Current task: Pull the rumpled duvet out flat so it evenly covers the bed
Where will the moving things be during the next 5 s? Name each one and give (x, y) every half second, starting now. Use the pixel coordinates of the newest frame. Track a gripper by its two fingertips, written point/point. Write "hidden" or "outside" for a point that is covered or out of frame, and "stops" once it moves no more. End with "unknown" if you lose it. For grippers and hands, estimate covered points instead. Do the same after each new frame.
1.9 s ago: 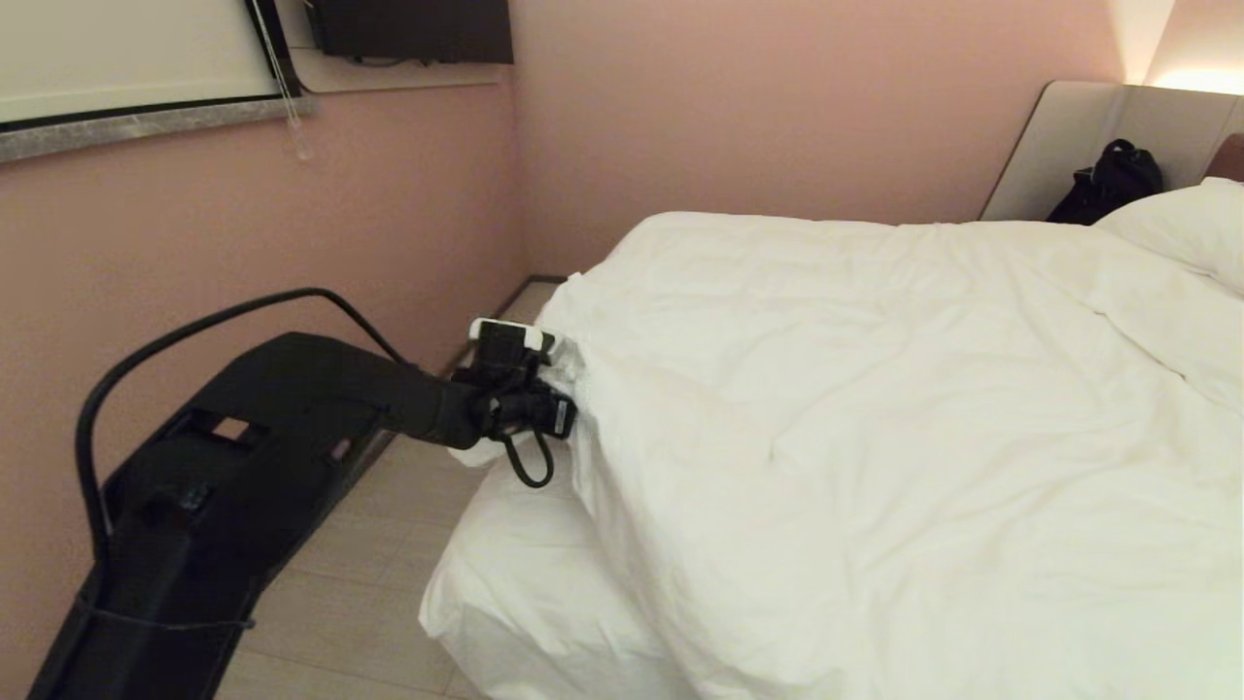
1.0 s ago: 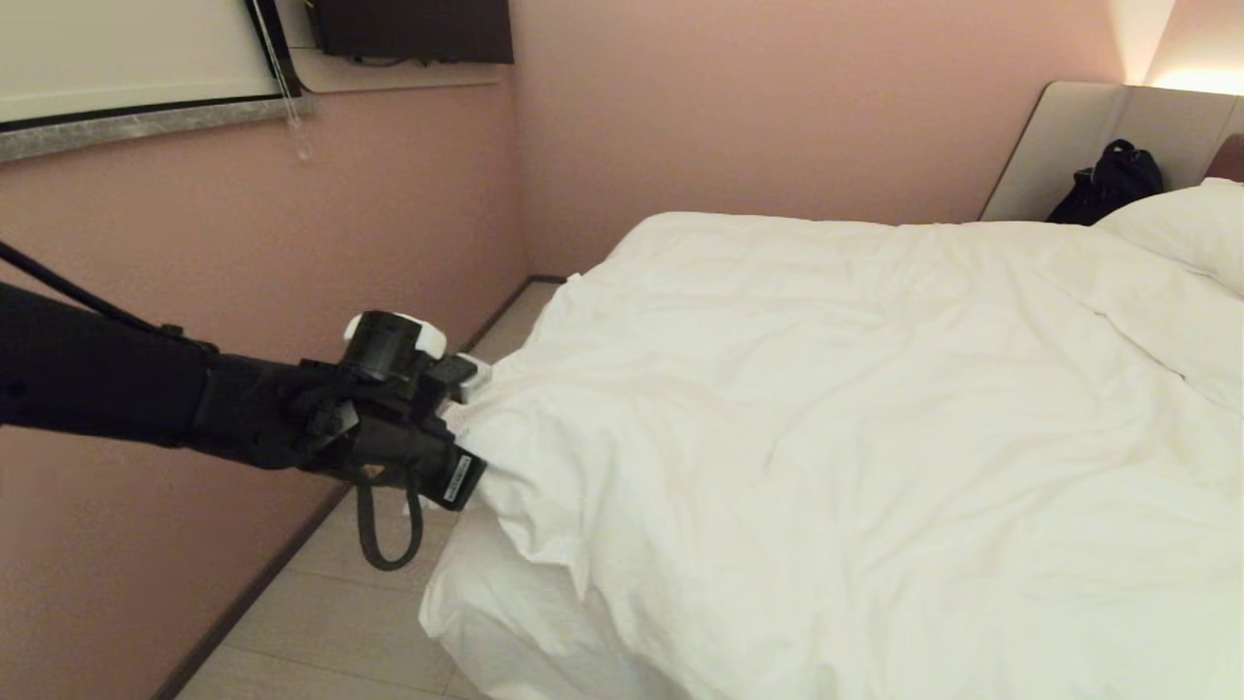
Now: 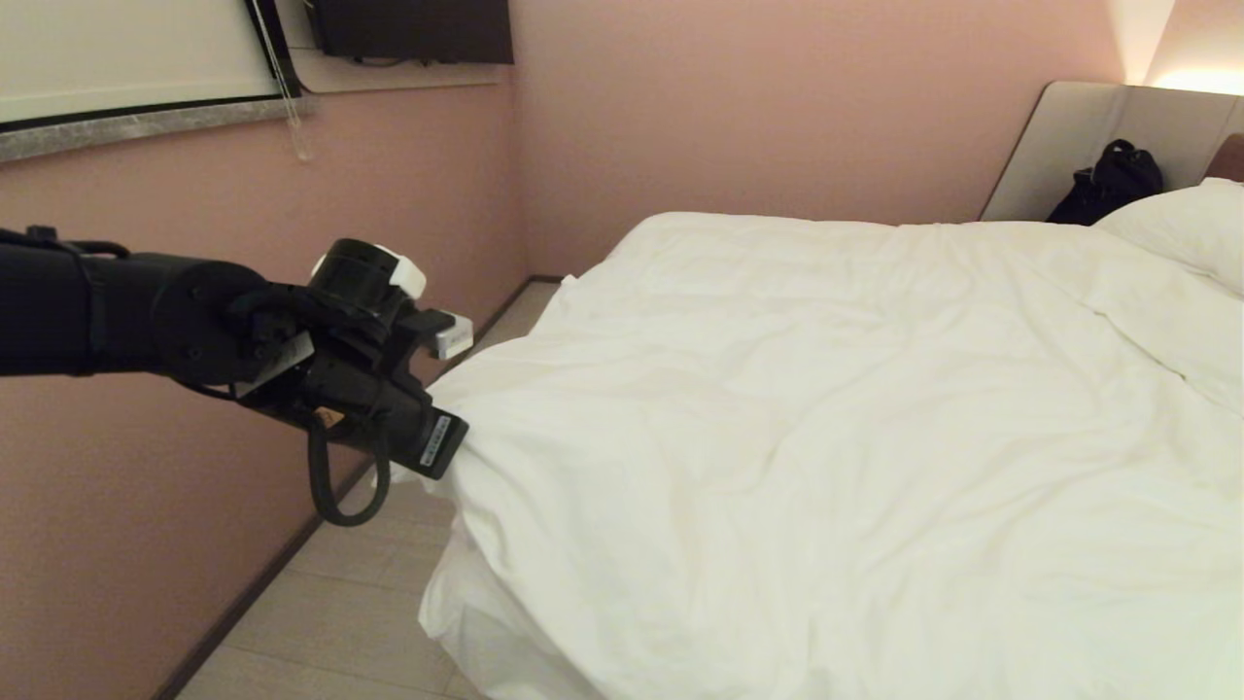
robot's left gripper: (438, 449)/(442, 451) (452, 475)/(456, 477) (443, 473)/(484, 483) (356, 527)/(429, 541) (381, 549)/(411, 556) (420, 573)/(423, 573) (427, 600)/(429, 601) (450, 596)/(452, 596) (455, 599)/(457, 599) (460, 587)/(462, 587) (461, 582)/(469, 585)

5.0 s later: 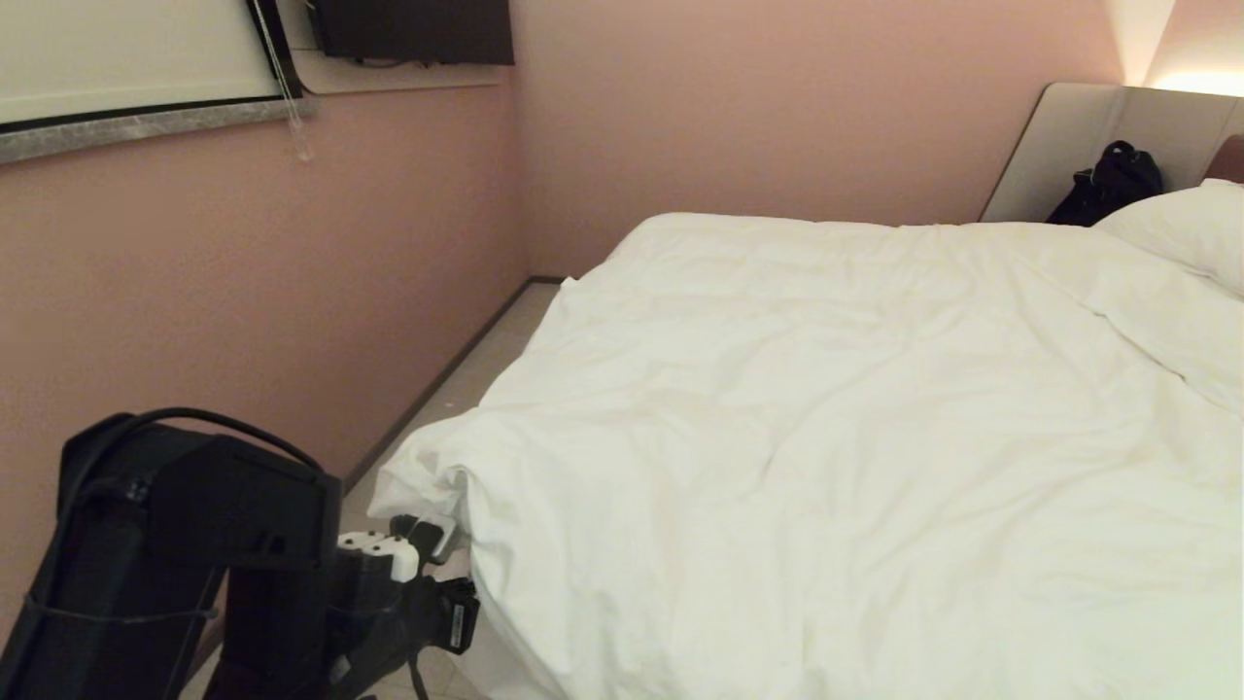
robot's left gripper: (461, 582)/(469, 585) (448, 575)/(495, 590) (448, 552)/(510, 570) (457, 545)/(523, 566) (466, 549)/(517, 567) (489, 558)/(492, 559) (487, 557)/(490, 558) (479, 552)/(482, 553) (471, 536)/(474, 537) (458, 511)/(462, 512) (463, 489)/(466, 489)

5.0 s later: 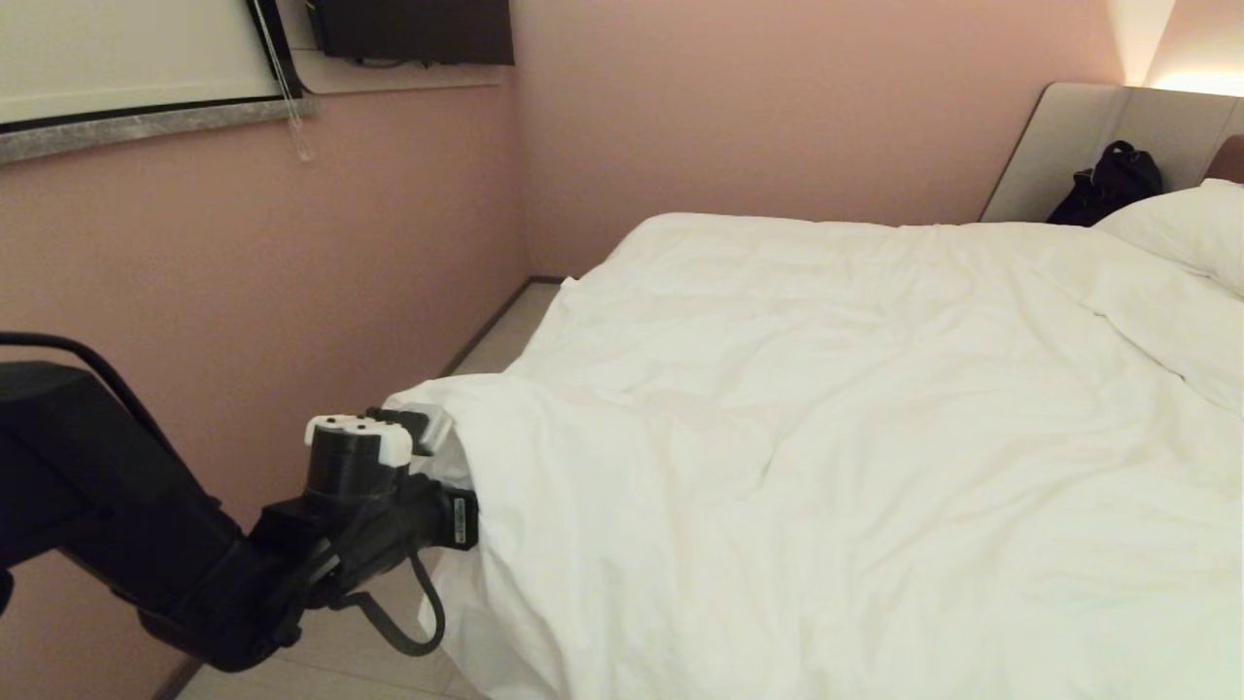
robot's left gripper: (463, 489)/(466, 489) (468, 495)/(471, 495) (476, 511)/(479, 511) (488, 510)/(492, 510) (495, 513)/(499, 513) (493, 522)/(497, 522) (503, 518)/(507, 518) (511, 527)/(515, 527) (505, 529)/(517, 528) (453, 544)/(513, 539) (397, 604)/(481, 593)

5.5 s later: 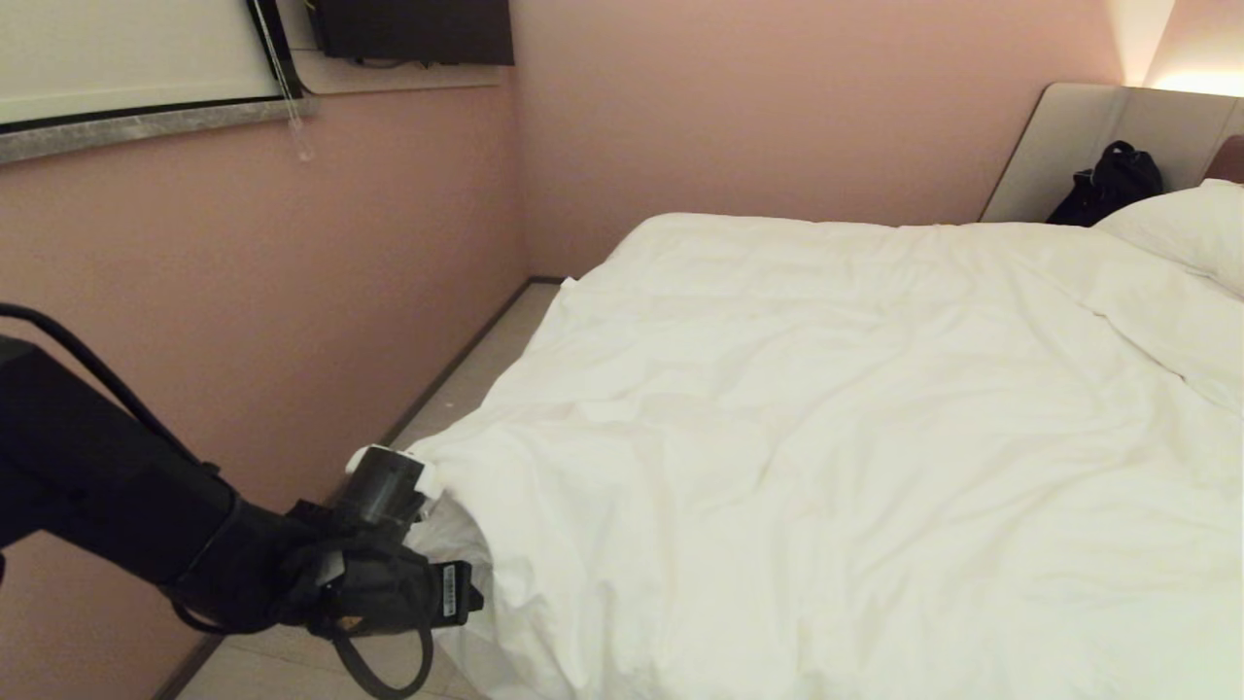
robot's left gripper: (416, 611)/(473, 602) (449, 628)/(451, 628) (456, 620)/(458, 619) (459, 611)/(476, 608) (444, 607)/(503, 599) (443, 595)/(516, 586) (451, 580)/(527, 570) (438, 574)/(519, 568) (417, 553)/(498, 551) (414, 555)/(495, 555) (397, 570)/(483, 572)

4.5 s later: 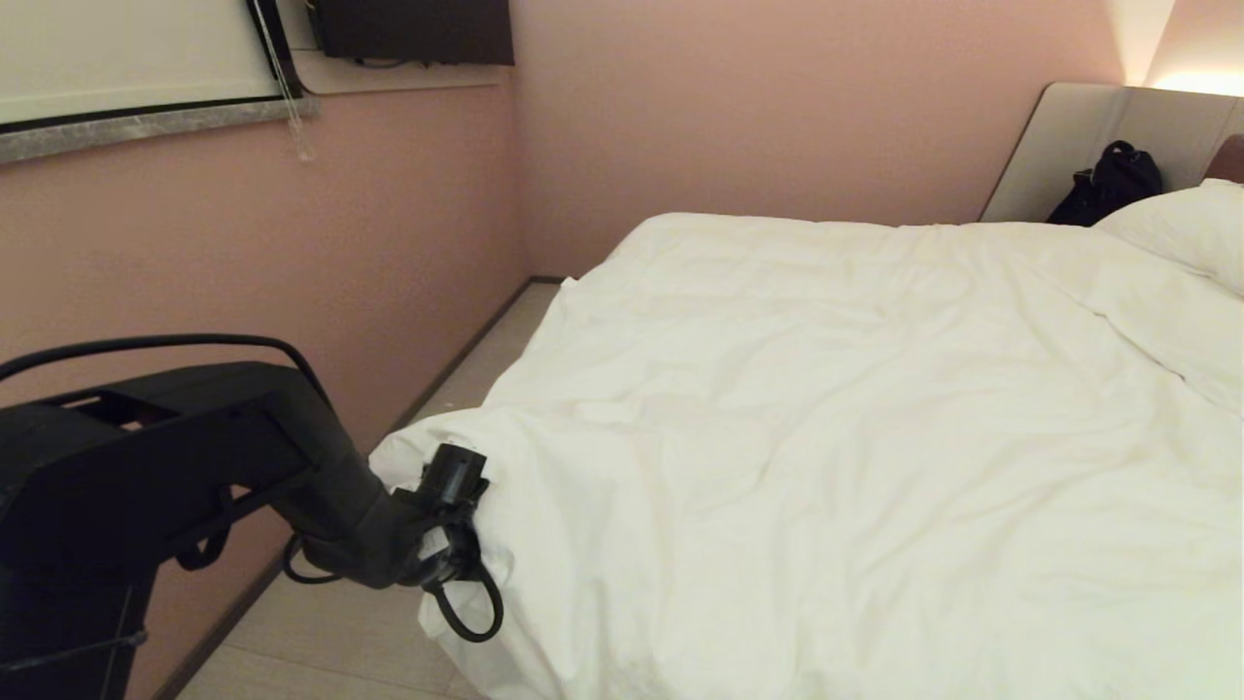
robot's left gripper: (414, 554)/(496, 555) (398, 569)/(484, 571) (402, 575)/(487, 577) (384, 588)/(473, 590) (392, 581)/(478, 582) (401, 579)/(485, 580) (408, 573)/(490, 574) (411, 572)/(492, 572) (450, 562)/(462, 562) (449, 555)/(454, 555) (423, 559)/(427, 559)

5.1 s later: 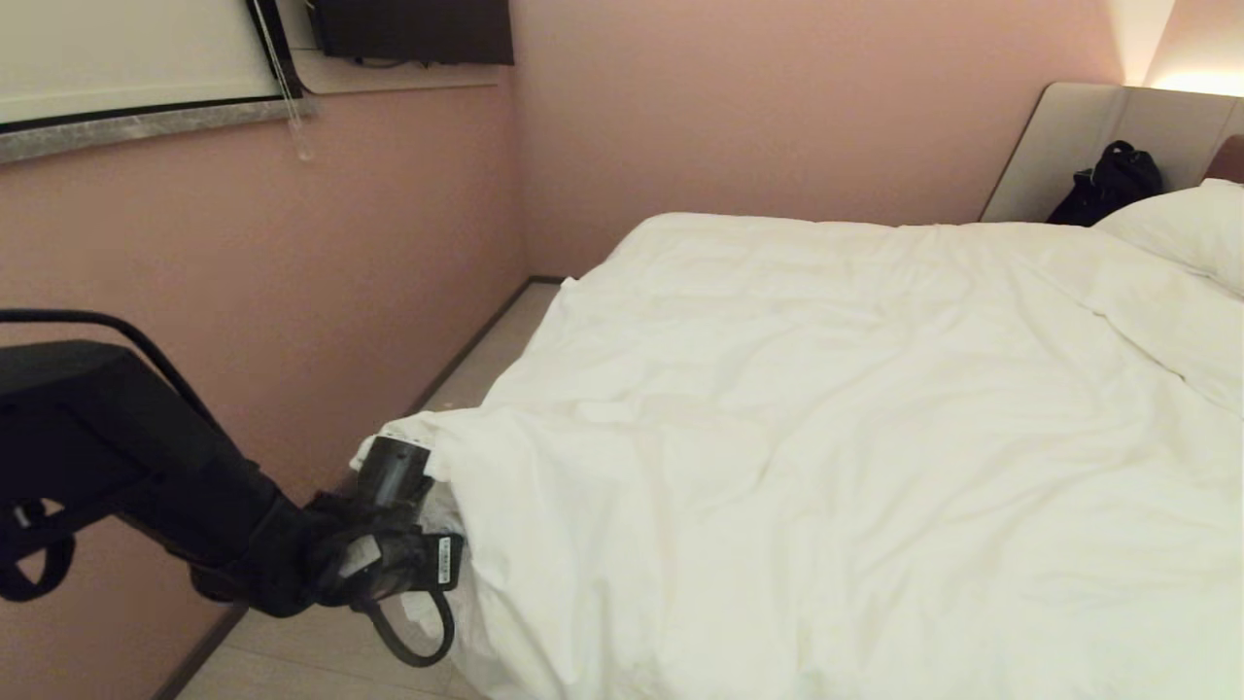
white duvet: (861, 463) (845, 466) (833, 468) (819, 471) (799, 476) (780, 481) (770, 483) (761, 484) (756, 485) (767, 485) (824, 479)
robot's left gripper: (417, 560)/(422, 560) (368, 573)/(373, 573) (308, 572)/(315, 571) (240, 588)/(247, 587) (170, 601)/(178, 599) (103, 605)/(112, 602) (55, 616)/(64, 613) (18, 626)/(27, 622) (14, 638)/(23, 634) (17, 645)/(26, 642) outside/(57, 640)

